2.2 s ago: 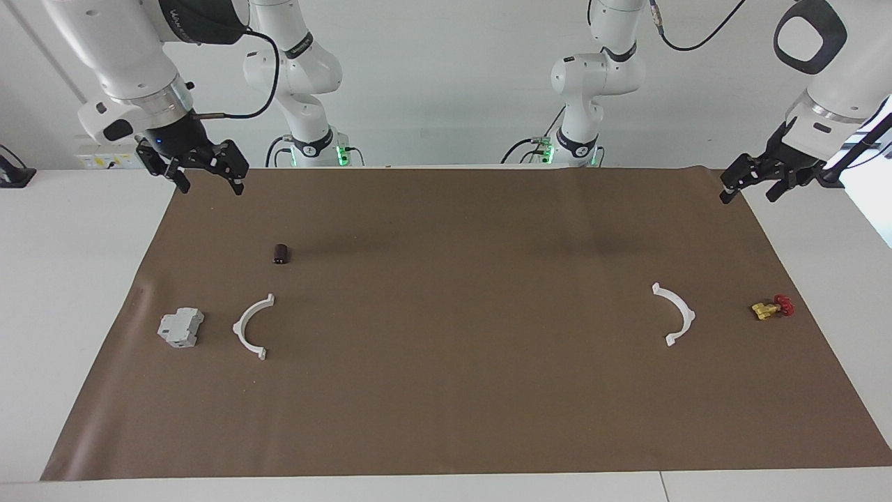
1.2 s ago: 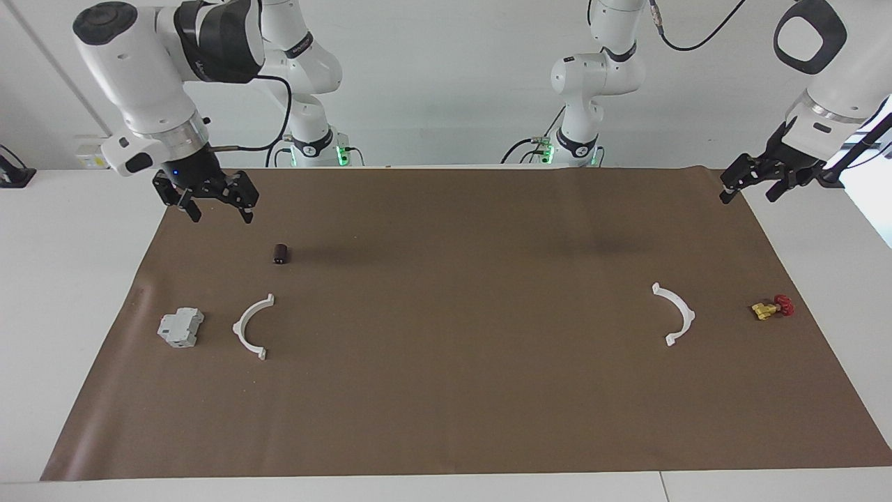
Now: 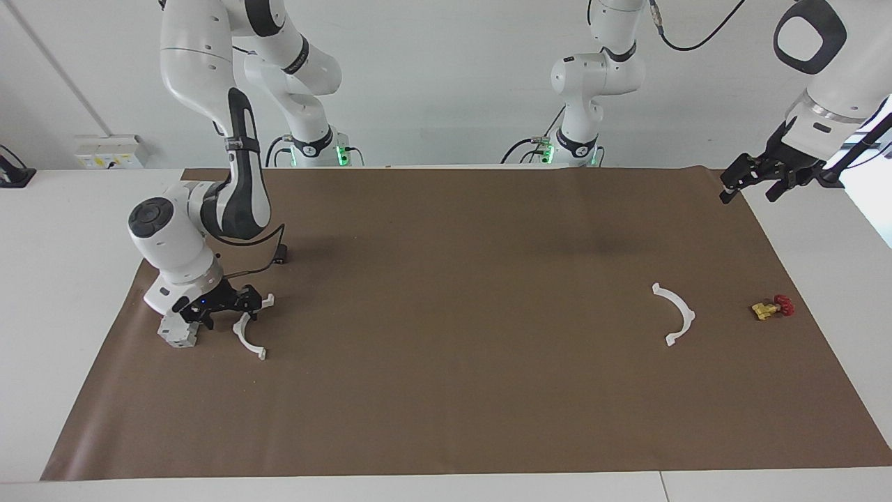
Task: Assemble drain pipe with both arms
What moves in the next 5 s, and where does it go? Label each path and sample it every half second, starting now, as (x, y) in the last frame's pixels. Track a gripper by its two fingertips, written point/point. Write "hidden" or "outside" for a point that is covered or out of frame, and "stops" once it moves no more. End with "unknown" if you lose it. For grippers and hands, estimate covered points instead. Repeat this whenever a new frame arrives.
white half-ring pipe clamp: (252, 326) (252, 326) (252, 326) (251, 322) (286, 313) (379, 306) (442, 308) (454, 310) stops
robot's left gripper: (728, 199)/(771, 197) (728, 199)/(771, 197) (728, 199)/(771, 197) (728, 199)/(771, 197) (728, 199)/(771, 197) (728, 199)/(771, 197) (726, 200)/(769, 198) (716, 202)/(762, 200) (708, 205)/(753, 204) (701, 209)/(746, 209) (688, 234)/(732, 234)
robot's right gripper: (212, 325)/(252, 318) (221, 328)/(252, 321) (227, 328)/(250, 323) (234, 328)/(243, 326) (251, 319)/(261, 317) (385, 303)/(394, 304) (428, 316)/(437, 317) (439, 310)/(448, 310) (435, 312)/(444, 312) (428, 314)/(452, 314) (320, 280)/(365, 287)

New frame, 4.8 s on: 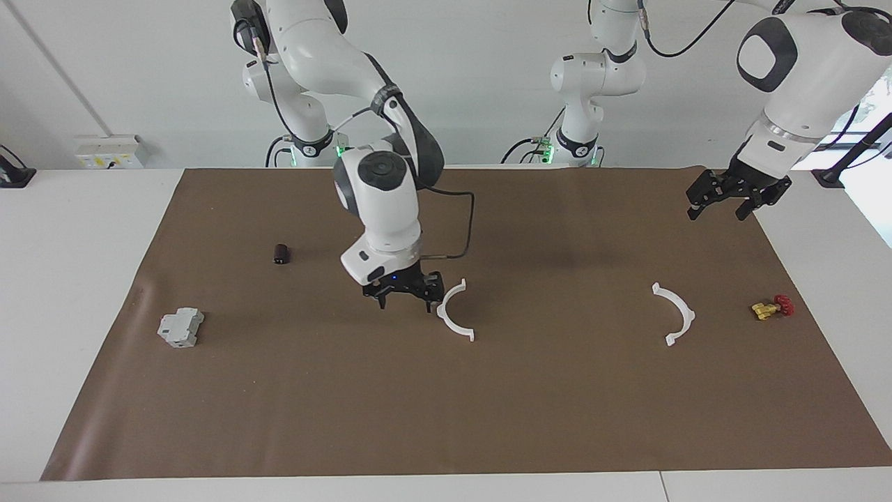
white half-ring pipe clamp: (676, 314) (676, 314) (676, 314) (676, 314) (676, 314) (657, 313) (599, 311) (527, 304) (499, 308) (495, 311) (492, 310)
robot's left gripper: (695, 217)/(740, 217) (679, 269)/(721, 267) (681, 307)/(720, 305) (682, 315)/(719, 312) (686, 316)/(699, 316) (681, 315)/(690, 315) (584, 313)/(592, 314) (516, 301)/(524, 300) (504, 309)/(512, 309) stops
robot's right gripper: (380, 305)/(422, 309) (247, 228)/(297, 232) (189, 181)/(240, 183) (177, 181)/(228, 185) (174, 182)/(224, 184) (181, 180)/(232, 182) stops

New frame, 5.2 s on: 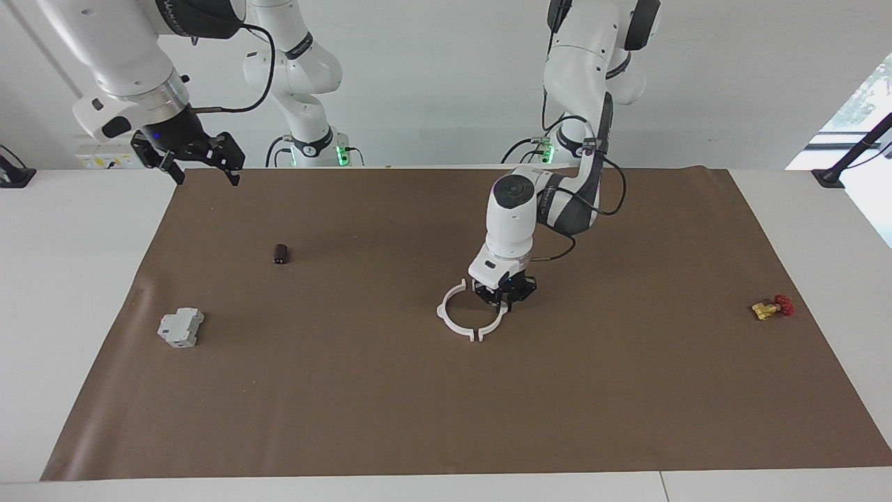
robot's left gripper: (499, 310)/(507, 309) (493, 307)/(501, 307) (493, 307)/(501, 307) (493, 308)/(501, 307) (493, 308)/(501, 307) (493, 308)/(501, 307) (492, 307)/(500, 306) (491, 308)/(499, 306) (482, 309)/(511, 305) (538, 305)/(577, 300) (593, 283)/(633, 282)

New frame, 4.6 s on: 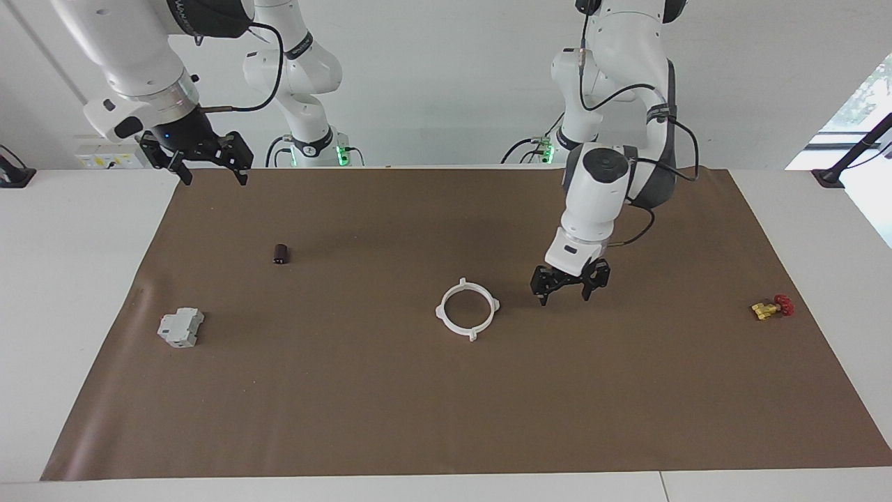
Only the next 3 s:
robot's left gripper: (556, 300)/(595, 295) (608, 274)/(648, 273) (672, 246)/(715, 246) (696, 210)/(741, 214) (696, 203)/(741, 206) (688, 203)/(734, 206) (687, 204)/(733, 205)

